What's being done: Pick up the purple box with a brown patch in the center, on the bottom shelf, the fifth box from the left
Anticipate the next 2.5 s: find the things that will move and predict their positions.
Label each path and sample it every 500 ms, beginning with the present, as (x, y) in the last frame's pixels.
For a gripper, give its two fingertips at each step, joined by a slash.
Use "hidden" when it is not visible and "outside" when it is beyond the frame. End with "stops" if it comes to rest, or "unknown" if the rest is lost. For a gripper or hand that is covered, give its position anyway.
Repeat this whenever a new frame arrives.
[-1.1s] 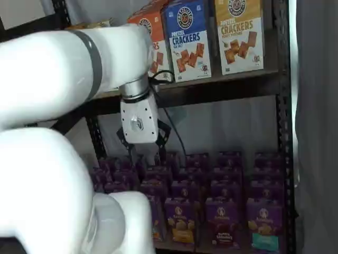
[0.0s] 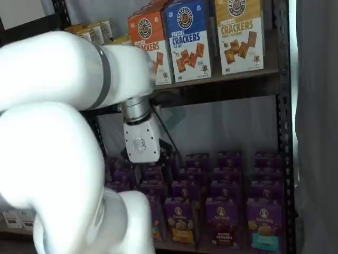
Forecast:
gripper: (140, 178)/(165, 177) (147, 185)/(171, 184) (156, 190)/(179, 189) (165, 196)/(187, 195) (173, 198)/(194, 196) (179, 199)/(199, 198)

